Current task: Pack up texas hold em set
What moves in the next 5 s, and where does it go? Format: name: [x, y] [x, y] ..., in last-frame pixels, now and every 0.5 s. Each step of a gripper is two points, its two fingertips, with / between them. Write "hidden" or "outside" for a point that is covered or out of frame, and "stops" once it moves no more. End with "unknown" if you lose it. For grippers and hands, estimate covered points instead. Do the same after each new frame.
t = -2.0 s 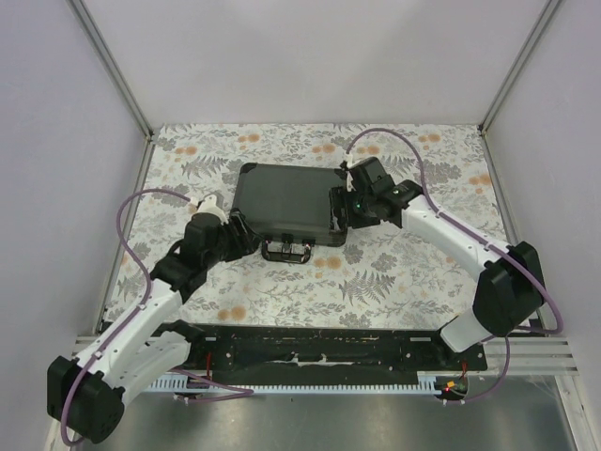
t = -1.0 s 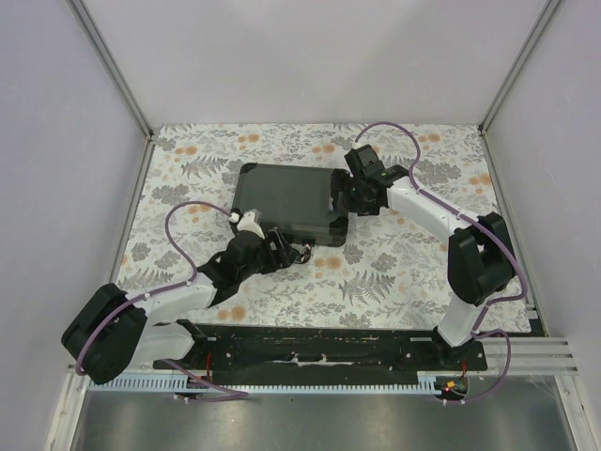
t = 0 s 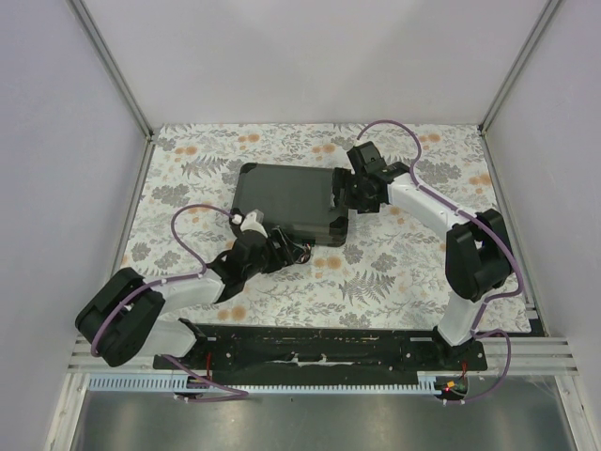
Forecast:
robot's left gripper: [284, 257]/[302, 250] [288, 242]/[301, 236] [288, 238]/[298, 233] [287, 232]/[293, 229] [269, 213]/[280, 210] [266, 202]/[274, 199] [264, 205]/[267, 205] [241, 195]/[251, 190] [230, 184]/[245, 176] [241, 159]/[257, 152] [250, 155]/[266, 152]
robot's right gripper: [331, 208]/[357, 211] [330, 210]/[354, 212] [329, 210]/[352, 213] [332, 210]/[348, 212] [332, 205]/[353, 206] [315, 224]/[318, 223] [291, 248]/[291, 248] [285, 247]/[285, 247] [283, 245]/[283, 245] [306, 248]/[306, 248] [324, 255]/[324, 255]

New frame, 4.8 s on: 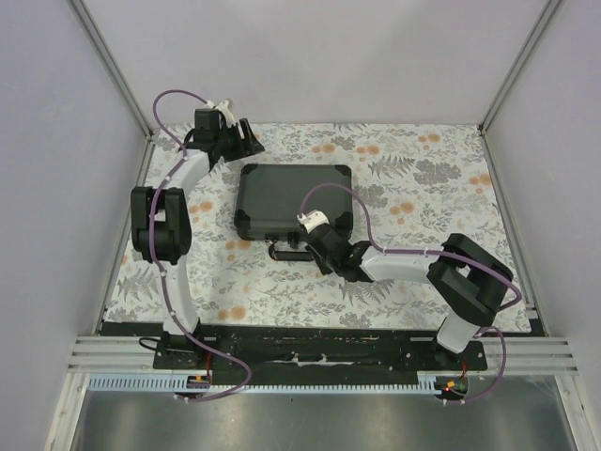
dark grey poker case: [293, 205] [293, 206] [296, 225] [294, 219] [293, 215] stops
robot's left gripper: [247, 154]/[263, 150] [254, 167]/[268, 165] [253, 196]/[265, 191] [246, 207]/[258, 202] [239, 207]/[253, 201] [245, 195]/[260, 189] [251, 195]/[264, 190] [257, 192]/[266, 188] [262, 191]/[267, 188] stops
robot's right gripper: [322, 258]/[322, 258] [324, 240]/[326, 239] [340, 253]/[341, 253] [339, 234]/[343, 234] [341, 231]/[346, 232] [341, 246]/[341, 246] [333, 245]/[333, 245] [331, 243]/[331, 243] [332, 244]/[332, 244] [327, 241]/[327, 241] [329, 239]/[329, 239]

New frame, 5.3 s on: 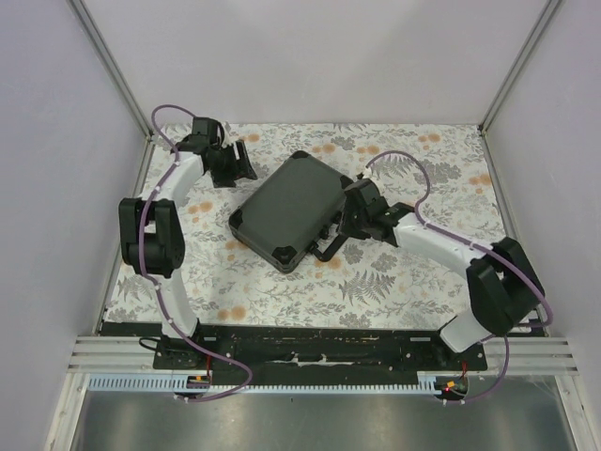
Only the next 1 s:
robot's left gripper: [236, 185]/[255, 178] [195, 182]/[223, 174] [175, 230]/[205, 219]
robot's right gripper: [339, 229]/[346, 231] [383, 225]/[418, 231] [436, 214]/[477, 223]

